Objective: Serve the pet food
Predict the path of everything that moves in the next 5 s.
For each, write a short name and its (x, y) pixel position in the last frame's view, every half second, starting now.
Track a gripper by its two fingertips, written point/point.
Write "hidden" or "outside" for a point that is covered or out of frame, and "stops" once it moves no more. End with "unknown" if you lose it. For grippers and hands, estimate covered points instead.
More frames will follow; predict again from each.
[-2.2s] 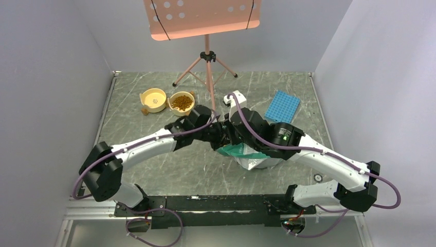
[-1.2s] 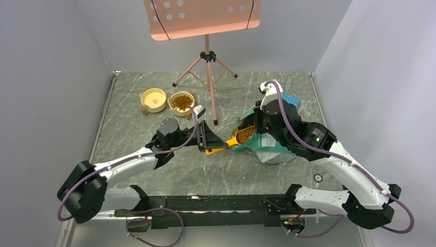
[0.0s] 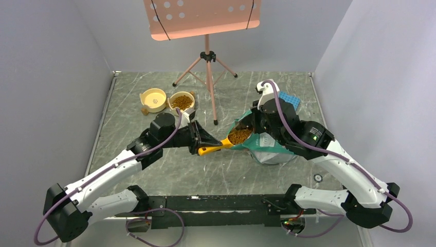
yellow scoop: (229, 139) (226, 138) (228, 134) (231, 134) (227, 137) (224, 136) (223, 135) (223, 131) (214, 116) (198, 93) (170, 88)
robot's left gripper: (220, 147)/(221, 143) (217, 144)/(218, 141) (212, 144)/(213, 142) (221, 140)/(223, 137) (216, 142)/(217, 139) (214, 143)/(215, 141) (214, 142)/(215, 140) (211, 139)/(211, 137) (206, 129)/(206, 127) (193, 99)/(193, 97) (163, 95)/(163, 93)
robot's right gripper: (251, 116)/(251, 116) (252, 115)/(252, 115) (255, 113)/(255, 113) (254, 113)/(254, 113) (252, 113)/(252, 113) (252, 113)/(252, 113) (252, 113)/(252, 113) (261, 110)/(261, 110) (271, 108)/(271, 108) (278, 110)/(278, 110) (279, 111)/(279, 111)

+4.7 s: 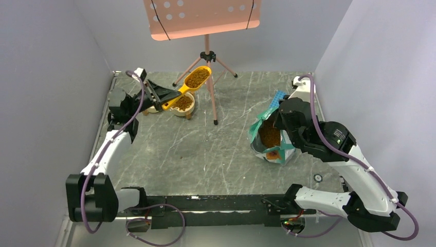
yellow scoop: (189, 86) (157, 92) (140, 100) (138, 102) (137, 102) (138, 100) (139, 99) (158, 114) (182, 132) (192, 134) (208, 141)
teal pet food bag: (273, 136) (273, 136) (273, 136) (273, 136) (273, 136) (273, 136) (273, 136) (270, 136) (251, 141) (246, 145) (244, 149)
robot's left gripper: (181, 95)/(180, 93) (147, 99)/(146, 97) (136, 108)/(135, 105) (132, 108)/(132, 105) (132, 106)/(134, 103) (138, 102)/(141, 100) (141, 101)/(144, 99) (147, 106)/(151, 104) (176, 144)/(179, 142) (181, 140)/(183, 137) (206, 151)/(209, 148)
robot's right gripper: (279, 111)/(279, 111) (279, 112)/(279, 112) (278, 112)/(278, 112) (278, 112)/(278, 112) (278, 112)/(278, 112) (278, 113)/(278, 113) (277, 113)/(277, 113) (269, 111)/(269, 111) (234, 112)/(234, 112) (219, 118)/(219, 118) (217, 126)/(217, 126)

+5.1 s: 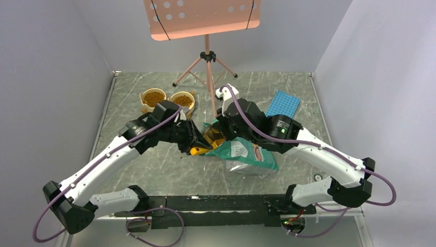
yellow scoop: (211, 143) (232, 142) (235, 141) (224, 141) (216, 142) (210, 137) (204, 121) (190, 95) (169, 93) (166, 99) (166, 104)
teal pet food bag: (243, 149) (249, 149) (254, 146) (256, 142) (257, 141) (257, 141) (258, 139) (259, 139) stops
robot's left gripper: (209, 151)/(212, 148) (238, 149)/(241, 146) (232, 144)/(233, 142) (212, 150)/(213, 148) (203, 150)/(204, 149) (199, 149)/(198, 147) (193, 130)/(192, 127) (182, 102)/(182, 99) (163, 102)/(163, 99) (161, 104)/(161, 101) (164, 107)/(166, 104)
robot's right gripper: (218, 126)/(218, 126) (227, 126)/(227, 126) (239, 122)/(239, 122) (249, 114)/(249, 114) (248, 114)/(248, 114) (252, 112)/(252, 112) (260, 111)/(260, 111) (266, 113)/(266, 113) (271, 114)/(271, 114) stops

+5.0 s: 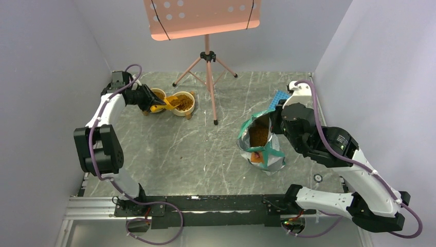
yellow scoop: (166, 104) (170, 101) (168, 97) (193, 126) (196, 129) (211, 135) (225, 142) hidden (228, 139) (224, 138) (217, 133)
teal pet food bag: (262, 141) (261, 141) (259, 141) (253, 143) (249, 143) (247, 146) (250, 149) (257, 150) (261, 149) (263, 148) (264, 147)
robot's left gripper: (164, 107)/(166, 104) (169, 102)/(172, 100) (168, 99)/(172, 97) (193, 139)/(196, 138) (183, 130)/(187, 129) (206, 139)/(210, 138) (235, 149)/(238, 147) (248, 149)/(249, 148) (227, 145)/(228, 144) (211, 146)/(211, 145) (206, 143)/(207, 141)
robot's right gripper: (272, 114)/(272, 114) (271, 114)/(271, 114) (263, 113)/(263, 113) (239, 112)/(239, 112) (231, 115)/(231, 115) (227, 119)/(227, 119) (229, 122)/(229, 122) (239, 126)/(239, 126) (244, 123)/(244, 123) (248, 120)/(248, 120) (251, 120)/(251, 120)

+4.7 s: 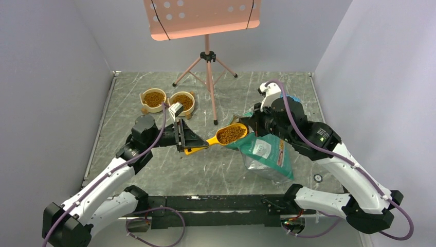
yellow scoop: (221, 137) (213, 128) (201, 115) (176, 102) (148, 94) (140, 103) (137, 103) (137, 101) (138, 100) (148, 109) (171, 136)
robot's left gripper: (208, 145)/(208, 144) (203, 140)/(203, 137) (190, 126)/(190, 123) (174, 107)/(174, 104) (143, 101)/(142, 99) (135, 108)/(135, 105) (132, 109)/(133, 106) (135, 103)/(137, 100) (138, 100)/(141, 97) (142, 101)/(146, 99) (169, 146)/(172, 144)
robot's right gripper: (248, 121)/(248, 121) (253, 119)/(253, 119) (265, 115)/(265, 115) (268, 116)/(268, 116) (273, 116)/(273, 116) (272, 115)/(272, 115) (272, 115)/(272, 115) (272, 115)/(272, 115) (272, 115)/(272, 115) (271, 115)/(271, 115) (266, 116)/(266, 116)

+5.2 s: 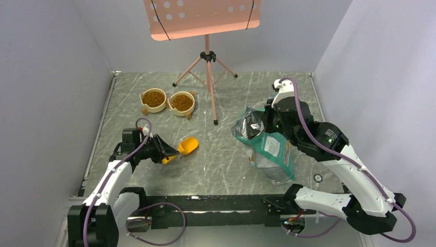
yellow scoop: (182, 149) (174, 144) (169, 147) stops
teal pet food bag: (266, 145) (264, 145) (258, 148) (255, 151) (244, 150) (223, 148) (215, 143) (221, 137) (223, 140) stops
robot's left gripper: (177, 155)/(178, 152) (157, 154)/(168, 141) (178, 137)/(192, 133) (220, 129)/(233, 132) (218, 128)/(218, 128) (184, 131)/(184, 131) (181, 132)/(181, 132) (156, 137)/(161, 122) (180, 119)/(181, 96) (195, 107)/(201, 91) (206, 112)/(210, 104)
robot's right gripper: (262, 116)/(262, 116) (258, 117)/(258, 117) (242, 122)/(242, 122) (233, 129)/(233, 129) (226, 133)/(229, 131) (193, 173)/(208, 150) (204, 153)/(204, 153) (226, 133)/(226, 133) (226, 139)/(226, 139) stops

